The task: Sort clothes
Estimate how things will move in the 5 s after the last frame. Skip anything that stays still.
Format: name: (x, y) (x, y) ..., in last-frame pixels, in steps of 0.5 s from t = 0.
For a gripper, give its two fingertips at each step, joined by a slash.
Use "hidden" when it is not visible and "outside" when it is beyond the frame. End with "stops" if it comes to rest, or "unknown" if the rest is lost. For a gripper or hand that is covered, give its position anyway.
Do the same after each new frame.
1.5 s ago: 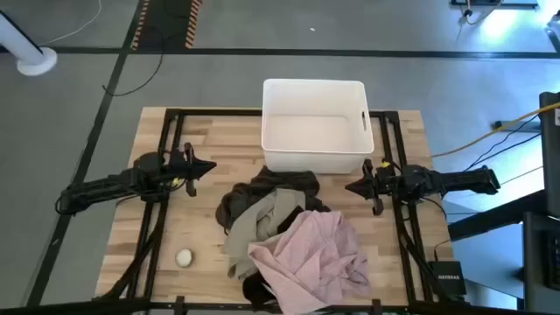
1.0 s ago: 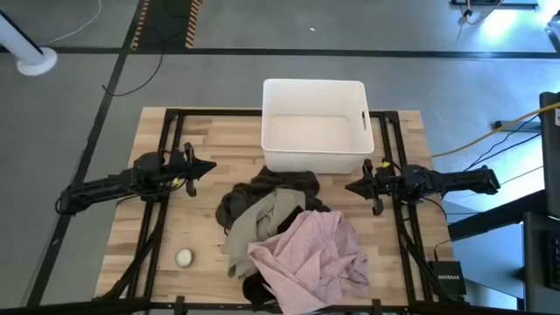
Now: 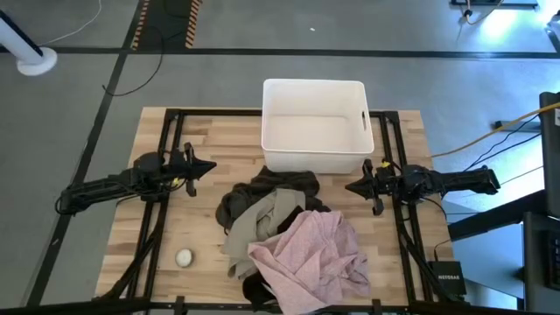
pink shirt: (313, 259) (313, 259) (313, 259) (313, 259) (313, 259) (313, 259) (313, 259) (312, 257) (311, 255) (314, 253) (313, 248)
robot's left gripper: (217, 166)/(217, 166) (217, 166)/(217, 166) (207, 153)/(207, 153) (202, 148)/(202, 149) (226, 158)/(226, 158) (228, 167)/(228, 167) (228, 166)/(228, 166) (232, 169)/(232, 169) stops
robot's right gripper: (345, 188)/(345, 188) (345, 186)/(345, 185) (346, 188)/(346, 187) (354, 178)/(354, 177) (344, 184)/(344, 183) (339, 226)/(339, 225) (329, 253)/(326, 240) (329, 279)/(319, 256) (314, 247)/(308, 227) (309, 234)/(305, 222) (312, 224)/(311, 224)

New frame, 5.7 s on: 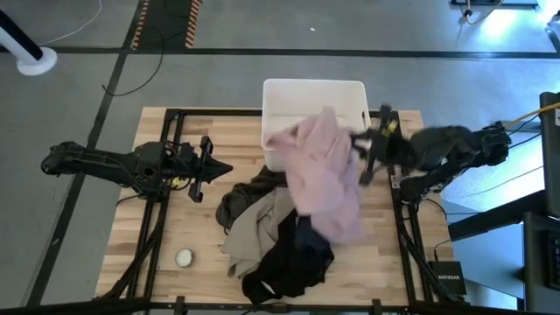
pink shirt: (322, 173) (331, 126) (340, 79) (317, 95) (316, 117) (320, 125) stops
robot's right gripper: (337, 136)/(338, 135) (386, 35)/(387, 34) (373, 7)/(374, 6) (327, 69)/(327, 68) (330, 113)/(331, 112) (331, 112)/(337, 101) (321, 167)/(321, 153) (328, 233)/(325, 217) (331, 257)/(328, 242) (327, 256)/(324, 241) (322, 243)/(322, 242)

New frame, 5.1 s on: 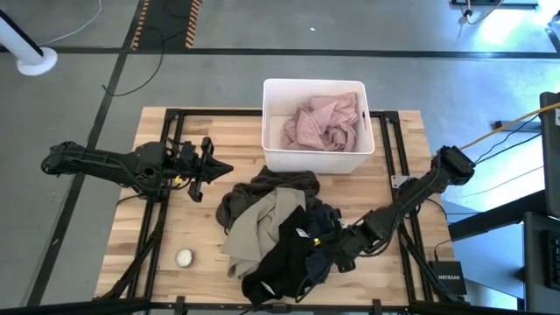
navy blue garment: (322, 242) (324, 224) (326, 207) (349, 150) (369, 103) (346, 109) (325, 124) (319, 137) (313, 144) stops
robot's right gripper: (323, 243)/(323, 241) (329, 224)/(329, 222) (341, 177)/(341, 176) (362, 111)/(363, 109) (402, 45)/(403, 45) (351, 66)/(352, 65) (324, 100)/(325, 99) (319, 111)/(325, 101) (308, 162)/(308, 148) (298, 220)/(293, 206) (306, 248)/(300, 235)

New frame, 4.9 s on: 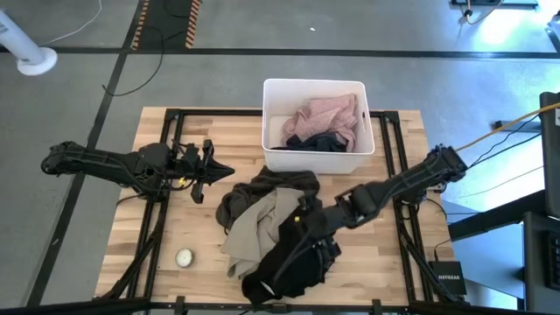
black boxer shorts: (312, 245) (312, 245) (311, 243) (310, 240) (310, 236) (318, 178) (311, 118) (338, 94) (330, 107) (315, 121) (313, 122)
robot's right gripper: (305, 242)/(299, 229) (305, 255)/(299, 243) (296, 248)/(292, 240) (298, 244)/(298, 243) (303, 215)/(303, 215) (313, 153)/(313, 152) (341, 69)/(341, 68) (360, 34)/(361, 33) (334, 73)/(334, 73) (325, 100)/(327, 97) (326, 114)/(332, 103)

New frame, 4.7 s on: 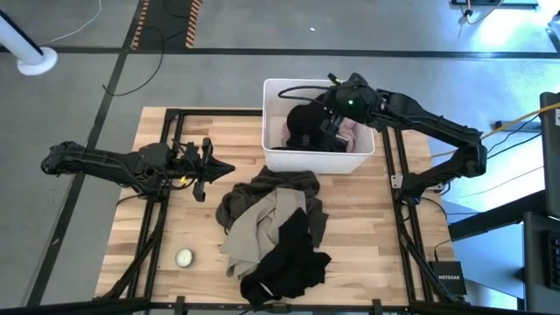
black sweater with white label: (285, 262) (285, 262) (285, 262) (285, 262) (285, 262) (283, 262) (283, 262) (285, 259) (294, 241) (303, 222) (314, 175)
robot's right gripper: (324, 103)/(329, 95) (322, 145)/(324, 133) (319, 209)/(317, 196) (311, 252)/(308, 239) (294, 281)/(290, 267) (289, 273)/(285, 260) (289, 265)/(289, 264) (292, 258)/(292, 257) (291, 231)/(291, 229) (300, 184)/(301, 182) (313, 109)/(314, 108)

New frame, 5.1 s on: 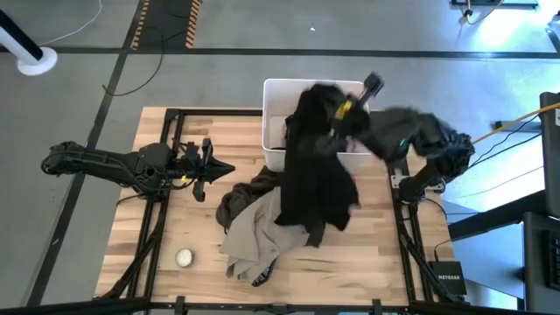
black sweater with white label: (316, 164) (319, 112) (332, 89) (329, 96) (317, 120) (310, 133) (309, 135) (308, 135) (307, 134) (305, 133) (308, 127)
beige trousers: (264, 234) (266, 235) (267, 236) (270, 239) (274, 245) stops
robot's right gripper: (319, 93)/(320, 91) (345, 29)/(346, 27) outside (338, 8)/(339, 7) (307, 73)/(309, 71) (313, 96)/(322, 86) (322, 146)/(330, 131) (328, 167)/(332, 153) (329, 161)/(330, 157) (326, 141)/(327, 140) (349, 73)/(349, 73)

